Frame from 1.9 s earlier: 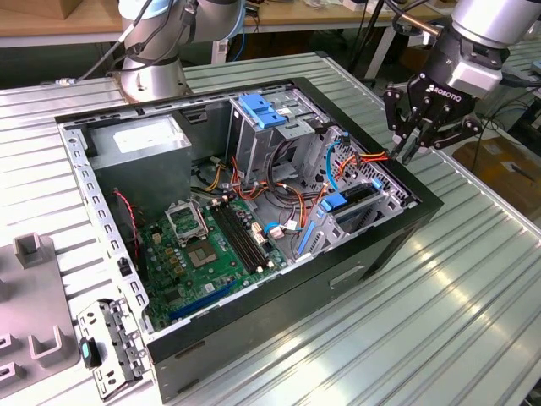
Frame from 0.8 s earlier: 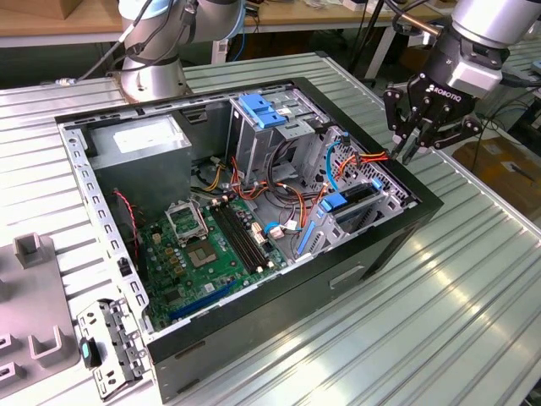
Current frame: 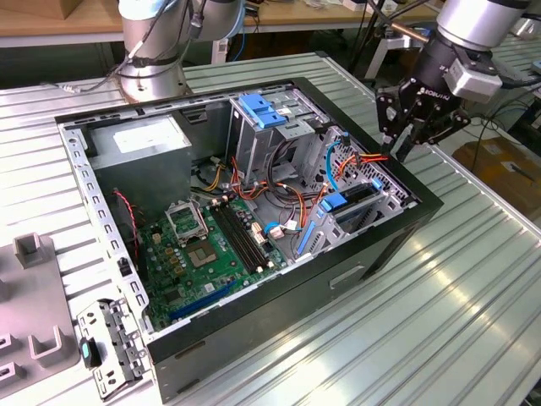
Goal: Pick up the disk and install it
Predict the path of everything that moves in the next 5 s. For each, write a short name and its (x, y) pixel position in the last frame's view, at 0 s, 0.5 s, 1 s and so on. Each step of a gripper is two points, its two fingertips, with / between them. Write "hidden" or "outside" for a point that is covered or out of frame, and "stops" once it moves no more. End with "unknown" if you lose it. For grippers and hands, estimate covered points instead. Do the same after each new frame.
gripper: (388, 149)/(399, 152) (384, 152)/(398, 155) (390, 150)/(394, 151) (391, 149)/(395, 150) (389, 150)/(393, 150) (383, 152)/(387, 153) stops

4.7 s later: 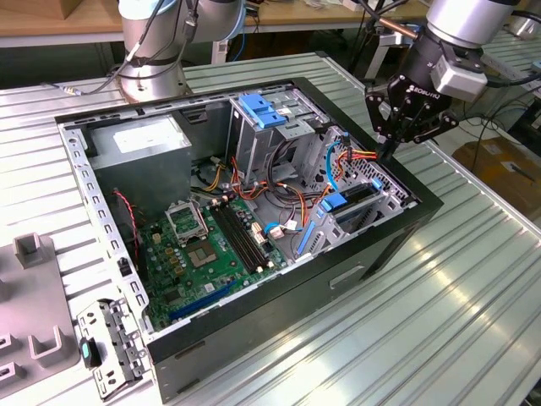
gripper: (381, 152)/(385, 154) (381, 152)/(385, 154) (381, 152)/(385, 154) (381, 152)/(385, 154) (381, 152)/(385, 154) (375, 155)/(379, 156) (371, 156)/(375, 158) (370, 156)/(374, 158) stops

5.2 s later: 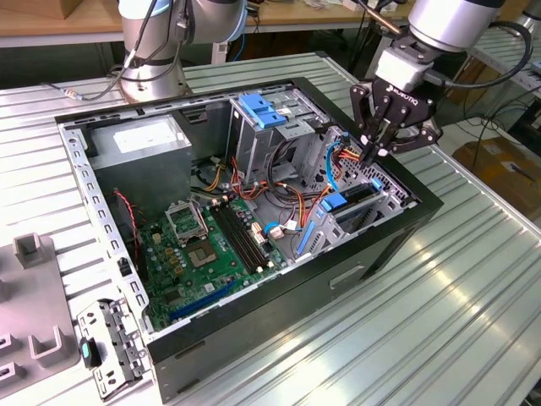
gripper: (367, 158)/(370, 160) (366, 158)/(370, 160) (366, 158)/(369, 161) (366, 158)/(369, 161) (366, 158)/(369, 161) (366, 158)/(368, 161) (366, 158)/(368, 161) (366, 158)/(368, 162) (366, 161)/(368, 165) (365, 164)/(368, 167) (362, 168)/(365, 171)

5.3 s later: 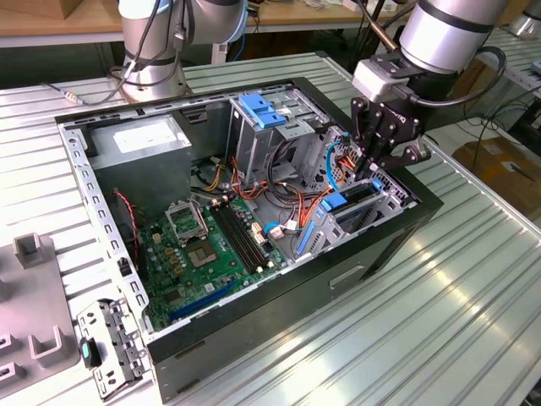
gripper: (362, 171)/(365, 174) (363, 172)/(365, 175) (363, 174)/(366, 177) (364, 176)/(367, 178) (364, 177)/(366, 180) (363, 178)/(366, 181) (362, 179)/(365, 182) (361, 181)/(364, 184) (361, 181)/(364, 184) (359, 176)/(368, 185) (361, 173)/(370, 182)

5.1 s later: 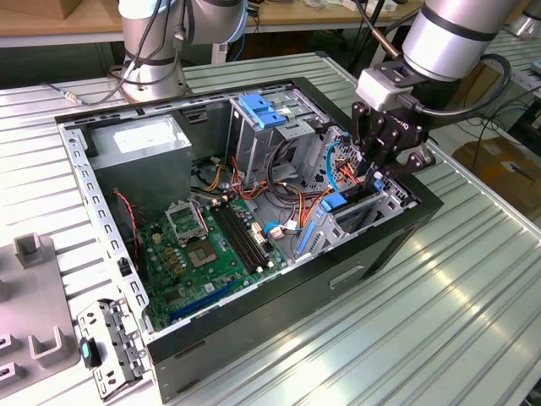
gripper: (361, 173)/(369, 182) (365, 177)/(366, 177) (365, 177)/(366, 177) (365, 177)/(366, 177) (366, 177)/(366, 177) (363, 178)/(364, 178) (359, 180)/(359, 180) (359, 180)/(359, 180) (361, 174)/(362, 174) (364, 168)/(365, 168) (367, 160)/(367, 160)

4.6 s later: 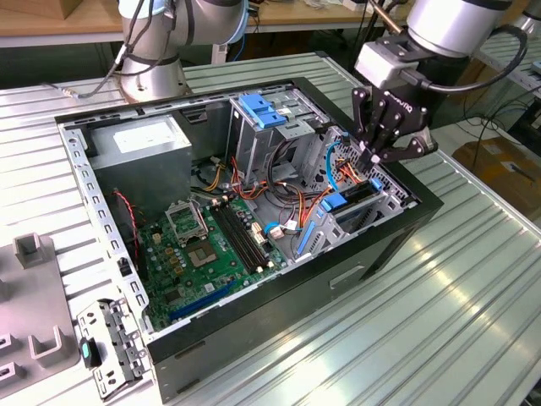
gripper: (365, 166)/(365, 166) (367, 159)/(367, 159) (372, 146)/(373, 147) (366, 139)/(366, 139) (360, 135)/(360, 135) (353, 128)/(353, 129) (341, 120)/(341, 121) (338, 121)/(338, 121) (337, 121)/(338, 121) (339, 122)/(342, 125) (343, 126)/(347, 128)

